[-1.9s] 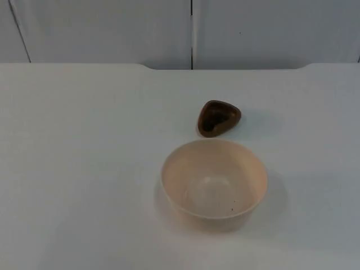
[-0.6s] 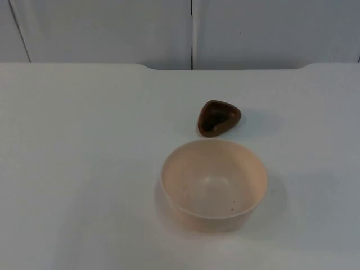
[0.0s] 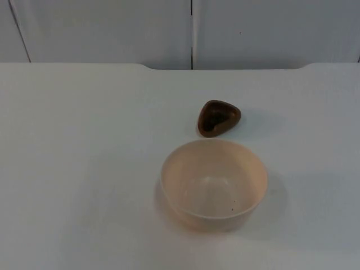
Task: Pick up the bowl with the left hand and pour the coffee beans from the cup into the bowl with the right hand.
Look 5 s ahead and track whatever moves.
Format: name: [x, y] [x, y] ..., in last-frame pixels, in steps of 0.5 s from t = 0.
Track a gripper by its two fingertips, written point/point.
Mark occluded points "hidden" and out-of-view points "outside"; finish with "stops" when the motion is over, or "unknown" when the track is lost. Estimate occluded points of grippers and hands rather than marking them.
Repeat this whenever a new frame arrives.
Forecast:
peach plastic bowl: [214, 184] [214, 184] [214, 184] [214, 184] [214, 184] [214, 184] [214, 184] [214, 184] [214, 184] [212, 179] [195, 166]
robot's left gripper: outside outside outside/[26, 92] [47, 128]/[105, 128] [88, 123]/[142, 118] [106, 150]/[158, 143] [138, 164]/[192, 159] [143, 180]/[195, 174] [135, 183]/[186, 175] [151, 180]/[177, 174] [168, 172]/[169, 172]

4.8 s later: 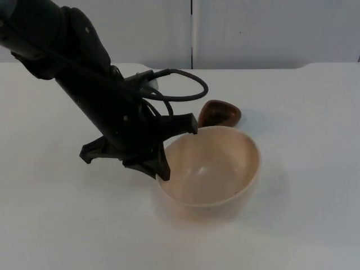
peach plastic bowl: [208, 172] [174, 158] [141, 144] [151, 148] [141, 146] stops
robot's left gripper: [166, 178]/[169, 178] [147, 155]/[148, 155] [97, 145]/[98, 145] [104, 151]/[104, 151] [80, 147]/[81, 147] [91, 149]/[92, 148] stops

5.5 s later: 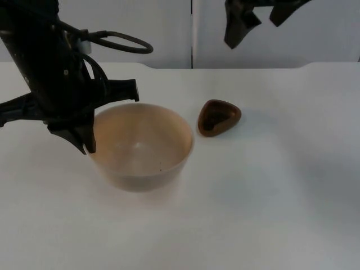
brown triangular wooden cup: [219, 118] [219, 118] [219, 118] [219, 118] [219, 118] [219, 118] [221, 115] [220, 111] [218, 105] [226, 70] [237, 30]
dark coffee beans: [214, 121] [214, 121] [214, 121] [214, 121] [214, 121] [214, 121] [215, 118] [214, 114] [211, 109] [218, 74] [228, 34]
robot's right gripper: [237, 37]/[270, 23] [219, 75]/[247, 59] [214, 101]/[240, 85] [226, 100]/[248, 84] [226, 94]/[250, 79] [220, 104]/[242, 90] [223, 109]/[237, 100] [226, 104]/[229, 102] [226, 96]/[230, 94] [224, 87]/[228, 85] [246, 20]/[250, 17]

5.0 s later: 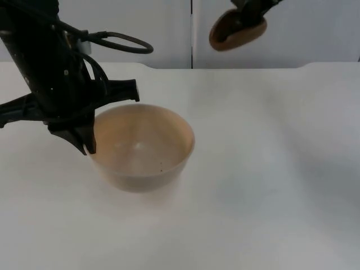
peach plastic bowl: [140, 147] [140, 147] [140, 146] [141, 143] [142, 140] [143, 138] stops
brown triangular wooden cup: [237, 30] [234, 12] [197, 14] [183, 17] [184, 20] [184, 19] [177, 5] [174, 2] [175, 4] [175, 5] [171, 3]
dark coffee beans: [228, 34] [223, 16] [184, 21] [170, 26] [171, 30] [170, 29] [166, 15] [164, 13] [166, 17] [162, 40] [138, 138]
robot's left gripper: [91, 150]/[92, 150] [91, 150]/[92, 150] [92, 149]/[93, 149] [93, 145]/[93, 145] [95, 142]/[95, 142] stops
robot's right gripper: [246, 20]/[250, 17] outside [198, 1]/outside outside [197, 6]/[202, 1] outside outside outside outside outside outside

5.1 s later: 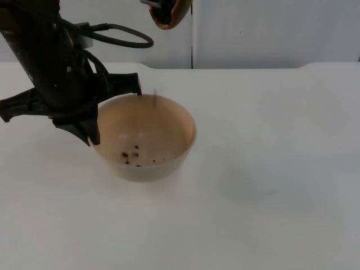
peach plastic bowl: [143, 137] [143, 137] [143, 137] [143, 137] [143, 137] [141, 137] [139, 137] [98, 120] [94, 131] [96, 137] [95, 139]
brown triangular wooden cup: [170, 2] [174, 2] [175, 5] [182, 12] [189, 18] [200, 22] [210, 26] [218, 77] [228, 112] [232, 138] [232, 149]
dark coffee beans: [133, 157] [138, 160] [138, 160] [138, 159] [138, 159] [136, 160] [134, 160] [96, 142] [92, 151] [94, 156] [92, 159]
robot's left gripper: [95, 141]/[96, 141] [95, 141]/[96, 141] [95, 141]/[96, 141] [95, 141]/[96, 141] [95, 141]/[96, 141] [96, 141]/[97, 141] [91, 139]/[91, 139] [46, 125]/[46, 125] [48, 139]/[49, 139] [51, 143]/[52, 143] [50, 143]/[51, 142]
robot's right gripper: outside outside outside outside outside [214, 13]/[220, 10] [222, 19]/[228, 17] [232, 70]/[237, 68] [245, 105]/[251, 104] [249, 129]/[254, 128] [250, 147]/[255, 146]

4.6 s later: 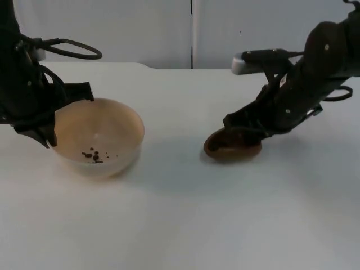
peach plastic bowl: [96, 137] [95, 140] [92, 144] [94, 146] stops
brown triangular wooden cup: [232, 143] [232, 151] stops
robot's left gripper: [51, 143]/[52, 142] [50, 144]/[50, 144] [52, 153]/[53, 153] [30, 160]/[77, 151] [12, 101]/[66, 91] outside outside outside outside outside outside
robot's right gripper: [249, 134]/[255, 133] [250, 147]/[255, 146] [250, 147]/[255, 146] [237, 143]/[265, 139] [243, 68]/[275, 67] outside outside outside outside outside outside

